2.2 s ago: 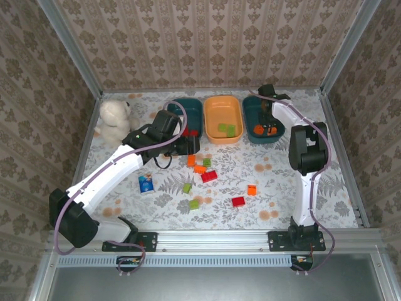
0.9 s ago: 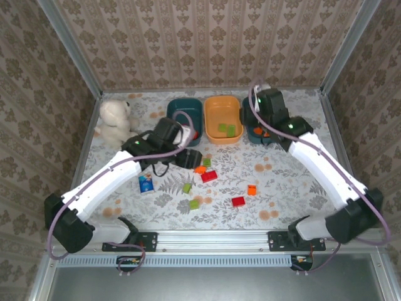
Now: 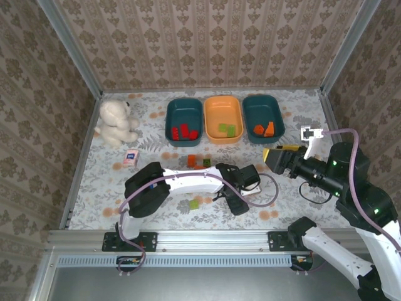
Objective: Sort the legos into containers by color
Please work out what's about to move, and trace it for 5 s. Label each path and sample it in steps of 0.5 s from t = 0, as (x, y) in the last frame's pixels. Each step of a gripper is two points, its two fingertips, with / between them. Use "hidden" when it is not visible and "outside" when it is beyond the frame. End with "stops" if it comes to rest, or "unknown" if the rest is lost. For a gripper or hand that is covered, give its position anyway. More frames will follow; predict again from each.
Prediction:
robot's left gripper: (233, 192)/(240, 209) (234, 196)/(238, 206) (227, 178)/(231, 183) (186, 126)/(192, 127) (190, 120)/(195, 119) (190, 127)/(197, 125) (186, 122)/(197, 119) (149, 131)/(162, 125) (130, 165)/(143, 157) (127, 176)/(139, 168) (128, 176)/(140, 169)
robot's right gripper: (264, 150)/(277, 148) (264, 150)/(277, 149) (260, 148)/(273, 147) (241, 145)/(255, 145) (230, 141)/(244, 142) (228, 143)/(243, 143) (217, 149)/(232, 146) (187, 192)/(199, 180) (184, 196)/(194, 181) (185, 193)/(192, 182) (187, 189)/(191, 183)

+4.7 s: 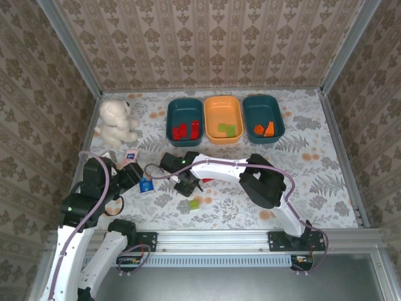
orange lego brick: hidden (252, 190) (252, 190) (252, 190) (252, 190) (252, 190) (252, 190) (252, 190) (252, 190) (251, 159) (254, 124)
robot's left gripper: (127, 176)/(139, 169) (134, 175)/(146, 168) (169, 157)/(181, 155) (178, 150)/(190, 148) (178, 150)/(191, 149) (206, 157)/(219, 164) (217, 167)/(230, 174) (203, 162)/(218, 166) (197, 160)/(212, 163) (197, 148)/(212, 150) (195, 122)/(209, 119)
robot's right gripper: (187, 191)/(191, 184) (193, 170)/(198, 165) (219, 124)/(225, 123) (217, 131)/(224, 131) (215, 133)/(226, 133) (238, 125)/(252, 126) (265, 159)/(280, 161) (250, 191)/(268, 192) (248, 190)/(258, 191) (246, 164)/(253, 166) (252, 117)/(258, 119)

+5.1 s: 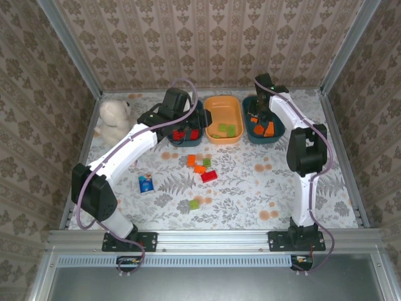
long red lego brick: (209, 176) (209, 176) (209, 176) (209, 176) (209, 176) (209, 176) (209, 177) (209, 177) (209, 179) (209, 180) (197, 150)
robot's left gripper: (195, 122)/(209, 119) (191, 124)/(205, 121) (187, 126)/(201, 124) (187, 156)/(201, 159) (202, 175)/(213, 182) (209, 170)/(219, 181) (210, 169)/(218, 179) (208, 171)/(215, 181) (209, 175)/(215, 184) (209, 177)/(214, 182) (197, 141)/(203, 144)
robot's right gripper: (252, 116)/(258, 118) (252, 119)/(257, 121) (251, 122)/(262, 125) (234, 120)/(248, 121) (237, 166)/(250, 164) (247, 170)/(259, 169) (247, 171)/(260, 170) (247, 171)/(260, 171) (247, 171)/(260, 171) (249, 170)/(262, 170) (244, 166)/(257, 166)

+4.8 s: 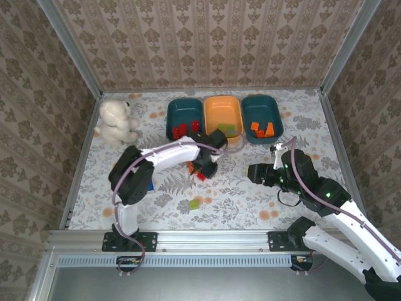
long red lego brick: (204, 174) (187, 115) (184, 115) (184, 118) stops
robot's left gripper: (203, 171)/(208, 175) (186, 111)/(192, 112) (179, 113)/(184, 113) (181, 118)/(190, 117) (175, 106)/(188, 103) (144, 149)/(160, 142) (135, 171)/(150, 164) (137, 173)/(151, 165) (139, 171)/(153, 164) (171, 168)/(185, 167) (193, 153)/(207, 155)
robot's right gripper: (249, 168)/(262, 168) (226, 155)/(239, 155) (210, 134)/(222, 135) (211, 130)/(223, 131) (206, 141)/(220, 139) (186, 167)/(207, 165) (188, 171)/(206, 171) (188, 170)/(201, 170) (191, 168)/(201, 168) (232, 128)/(243, 131) (256, 108)/(265, 111)

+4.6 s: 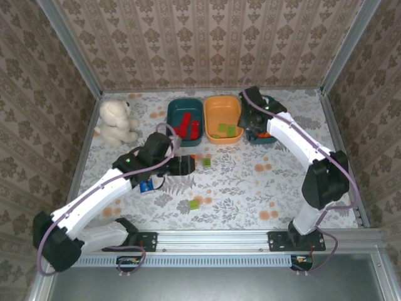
robot's left gripper: (178, 165)/(193, 165) (193, 153)/(207, 155) (191, 153)/(206, 154) (187, 158)/(203, 162) (181, 195)/(198, 198) (186, 205)/(202, 204) (186, 205)/(201, 204) (192, 206)/(197, 206) (206, 172)/(211, 171) (213, 122)/(217, 122) (218, 116)/(222, 116)
robot's right gripper: (243, 123)/(254, 126) (257, 108)/(266, 112) (259, 115)/(268, 118) (255, 108)/(269, 111) (222, 134)/(238, 131) (235, 172)/(247, 165) (238, 179)/(249, 171) (237, 179)/(249, 171) (239, 176)/(251, 170) (240, 158)/(255, 156) (241, 147)/(256, 148)

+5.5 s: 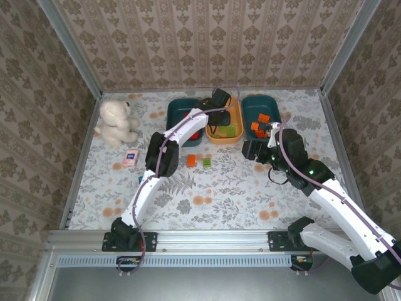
orange lego brick: (191, 161) (191, 161) (191, 161) (191, 161) hidden hidden hidden hidden (251, 110) (251, 113) (251, 115)
robot's left gripper: (218, 121)/(225, 121) (215, 111)/(228, 109) (148, 137)/(162, 129) (135, 173)/(148, 166) (137, 176)/(148, 169) (141, 176)/(152, 169) (146, 173)/(156, 167) (180, 152)/(192, 149) (198, 140)/(210, 138) (199, 142)/(211, 141) (197, 148)/(210, 146)
robot's right gripper: (245, 145)/(260, 146) (233, 152)/(248, 150) (188, 157)/(201, 152) (182, 161)/(195, 159) (184, 163)/(197, 162) (188, 164)/(194, 163) (196, 165)/(203, 165) (248, 127)/(255, 129) (250, 110)/(255, 111) (248, 118)/(256, 120) (251, 105)/(261, 109)

